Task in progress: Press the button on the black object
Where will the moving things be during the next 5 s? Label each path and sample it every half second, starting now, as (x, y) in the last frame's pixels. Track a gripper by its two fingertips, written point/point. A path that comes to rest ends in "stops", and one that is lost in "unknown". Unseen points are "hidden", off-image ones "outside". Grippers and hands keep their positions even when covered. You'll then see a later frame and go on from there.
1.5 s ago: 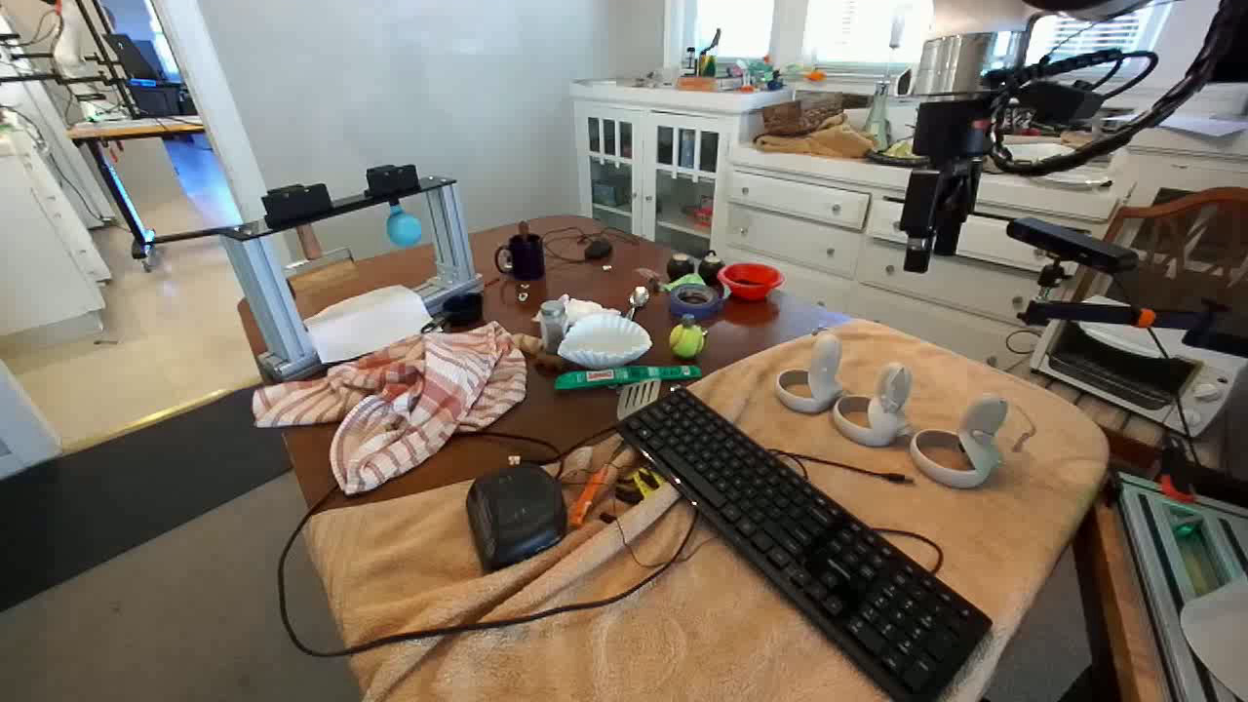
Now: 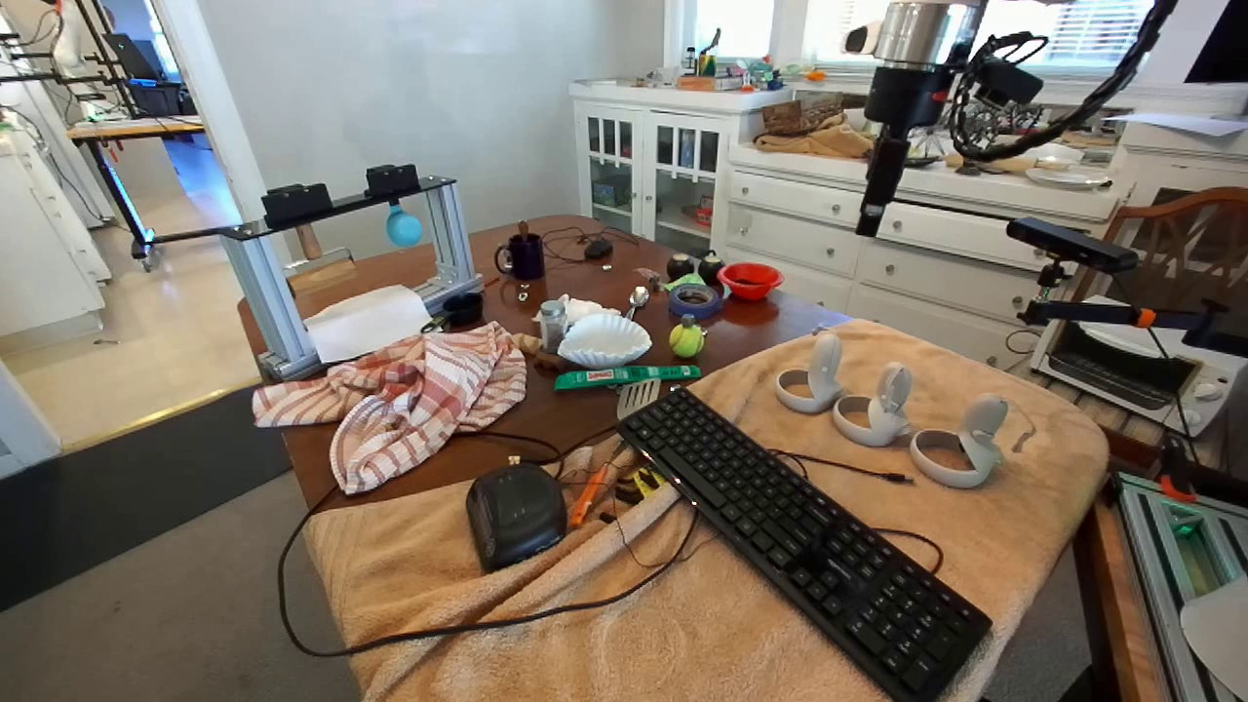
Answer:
gripper: (869, 214)/(867, 236) (769, 196)/(786, 220) (684, 226)/(707, 252) (636, 246)/(642, 271) (626, 253)/(628, 279) (606, 273)/(613, 302) (547, 333)/(552, 351) (492, 397)/(492, 398) (497, 446)/(497, 446) (514, 440)/(514, 441) (517, 446)/(517, 446)

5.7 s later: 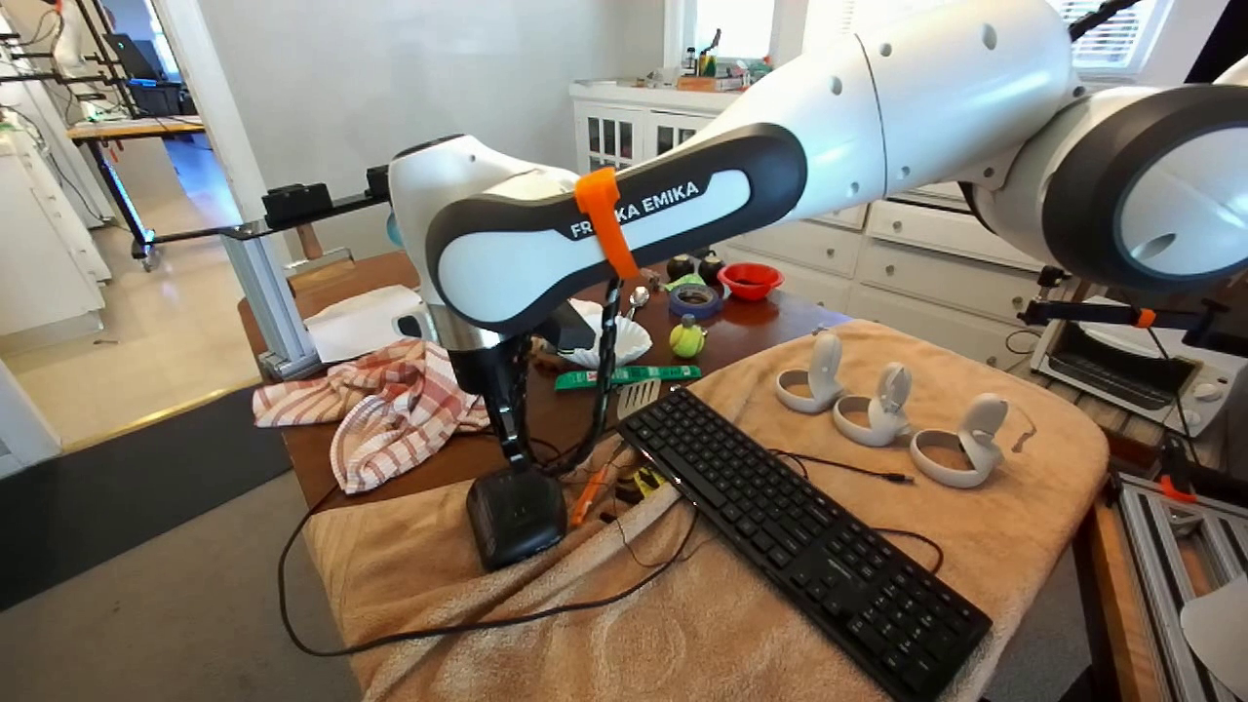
gripper: (522, 466)/(523, 467) (502, 466)/(502, 466) (496, 481)/(496, 481) (495, 492)/(495, 492) (496, 497)/(496, 497) (496, 501)/(496, 501) (497, 498)/(498, 498) (509, 482)/(509, 482) (529, 445)/(535, 468) (518, 391)/(523, 447) (529, 392)/(525, 454)

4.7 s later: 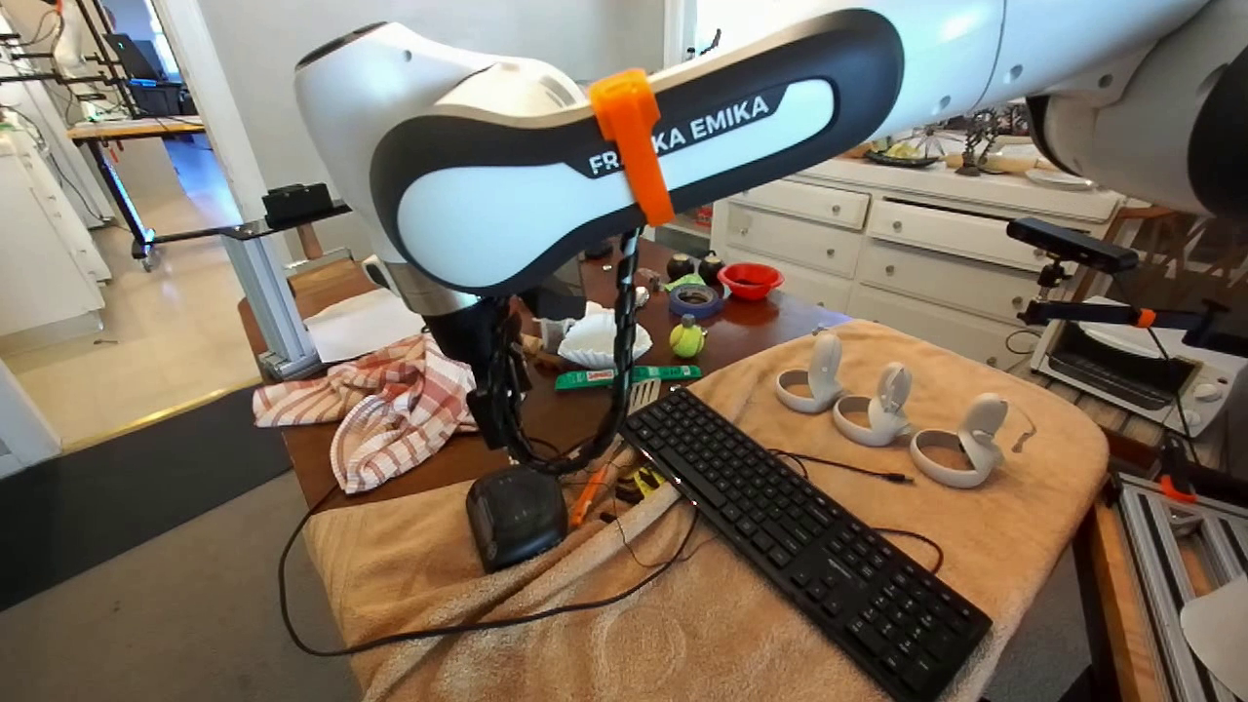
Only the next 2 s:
gripper: (525, 388)/(525, 448) (537, 399)/(531, 465) (594, 415)/(583, 489) (692, 408)/(683, 484) (803, 403)/(799, 480)

